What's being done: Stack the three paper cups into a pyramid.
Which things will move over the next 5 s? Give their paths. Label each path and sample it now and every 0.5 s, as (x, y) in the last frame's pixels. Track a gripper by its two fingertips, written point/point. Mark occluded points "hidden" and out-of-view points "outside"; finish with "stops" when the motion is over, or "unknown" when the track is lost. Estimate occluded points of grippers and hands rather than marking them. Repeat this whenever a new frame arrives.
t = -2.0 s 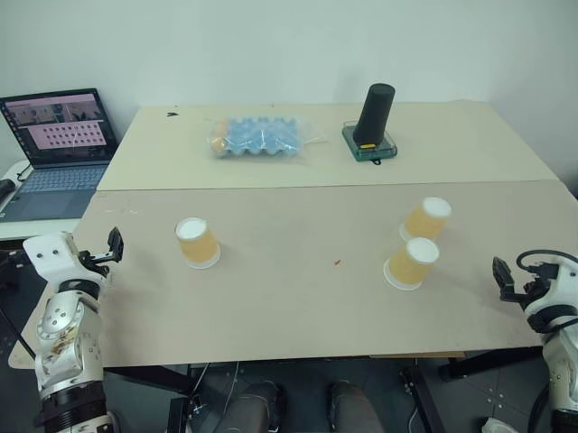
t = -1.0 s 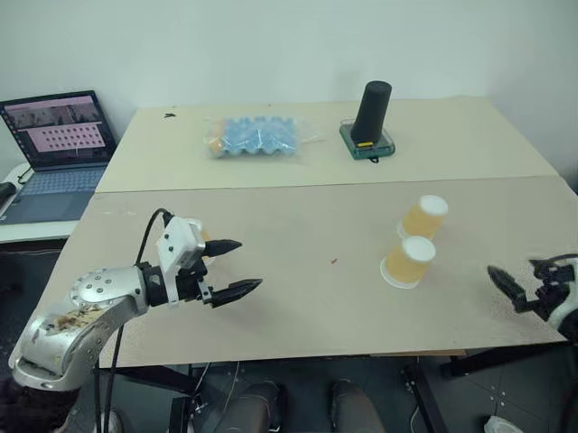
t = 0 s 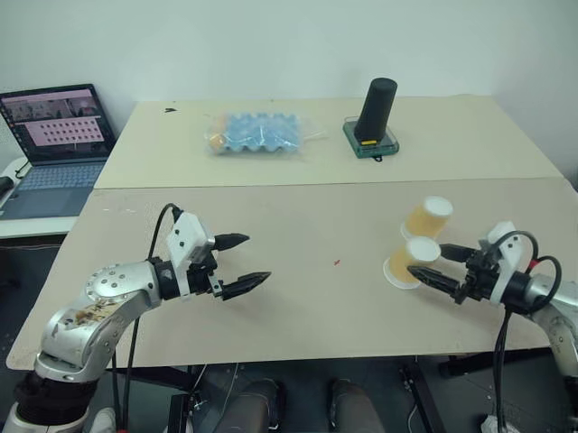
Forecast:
yellow paper cup: (411, 263) (411, 262) (407, 253) (377, 229) (299, 239) (290, 243) stops
yellow paper cup: (425, 221) (425, 221) (425, 221) (425, 221) (424, 220) (418, 217) (418, 217) (418, 217) (428, 214) (433, 212) (430, 207)
left gripper: (271, 272)/(250, 237) (271, 271)/(249, 237) (271, 272)/(249, 238) (265, 274)/(242, 240) (250, 275)/(227, 241) (251, 274)/(228, 240) (254, 271)/(230, 237) (258, 269)/(235, 236) (262, 266)/(239, 231) (264, 264)/(242, 228) (266, 262)/(243, 226)
right gripper: (407, 268)/(433, 247) (399, 257)/(424, 237) (397, 246)/(423, 229) (368, 225)/(395, 203) (290, 240)/(307, 210) (277, 244)/(294, 216) (283, 251)/(298, 219) (323, 261)/(337, 231) (381, 238)/(413, 222) (431, 211)/(471, 204) (429, 199)/(465, 192)

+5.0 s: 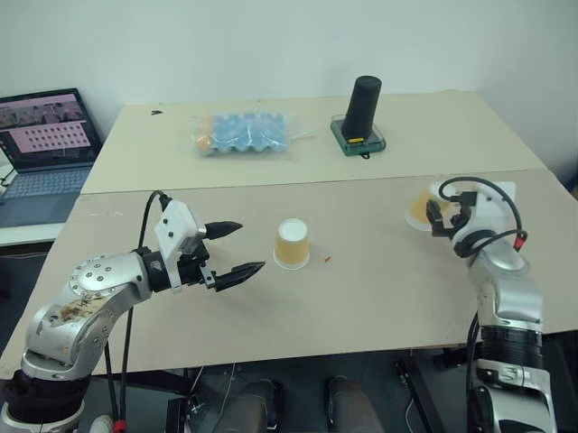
yellow paper cup: (430, 207) (426, 206) (425, 206) (408, 210) (339, 234) (334, 241) (329, 247) (329, 250) (335, 251) stops
left gripper: (266, 262)/(243, 226) (265, 262)/(242, 226) (264, 261)/(240, 226) (264, 262)/(240, 226) (265, 262)/(241, 226) (264, 262)/(240, 226) (264, 261)/(240, 226) (252, 252)/(222, 223) (221, 232)/(179, 217) (197, 226)/(146, 222) (208, 221)/(158, 215)
right gripper: (429, 199)/(465, 192) (422, 187)/(456, 180) (418, 187)/(448, 180) (401, 193)/(427, 182) (332, 227)/(350, 202) (325, 235)/(342, 209) (317, 243)/(333, 216) (315, 245)/(331, 215) (315, 242)/(331, 205) (319, 242)/(335, 203) (337, 243)/(358, 211)

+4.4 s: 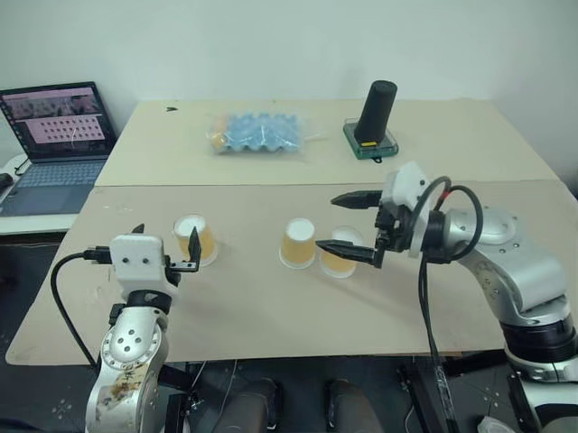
yellow paper cup: (195, 241) (195, 241) (195, 241) (195, 241) (195, 241) (195, 241) (195, 241) (195, 241) (195, 241) (195, 241) (201, 230)
left gripper: (195, 226)/(144, 224) (206, 222)/(156, 216) (217, 218)/(168, 209) (226, 216)/(179, 204) (240, 220)/(195, 204) (250, 223)/(206, 205) (232, 218)/(185, 204) (210, 223)/(162, 217) (206, 225)/(158, 223) (215, 224)/(169, 222) (220, 214)/(179, 209)
right gripper: (315, 242)/(331, 201) (334, 243)/(354, 209) (352, 244)/(377, 218) (359, 242)/(387, 220) (346, 239)/(374, 217) (344, 239)/(371, 217) (359, 241)/(382, 211) (338, 271)/(344, 216) (324, 279)/(331, 230) (326, 275)/(335, 227) (328, 270)/(339, 223)

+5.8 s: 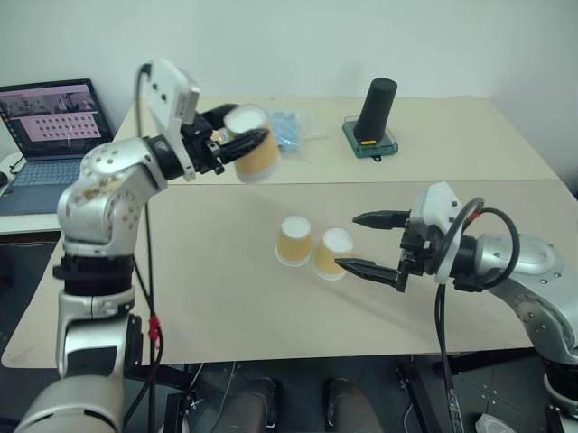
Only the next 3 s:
yellow paper cup: (252, 143) (306, 181) (309, 199) (312, 208) (315, 215) (312, 216) (311, 216)
left gripper: (268, 132)/(239, 106) (319, 171)/(306, 143) (324, 192)/(314, 164) (325, 203)/(320, 172) (327, 212)/(327, 178) (320, 196)/(318, 163) (307, 168)/(298, 137)
right gripper: (334, 260)/(352, 219) (349, 243)/(374, 205) (353, 233)/(381, 196) (354, 228)/(382, 193) (355, 223)/(384, 189) stops

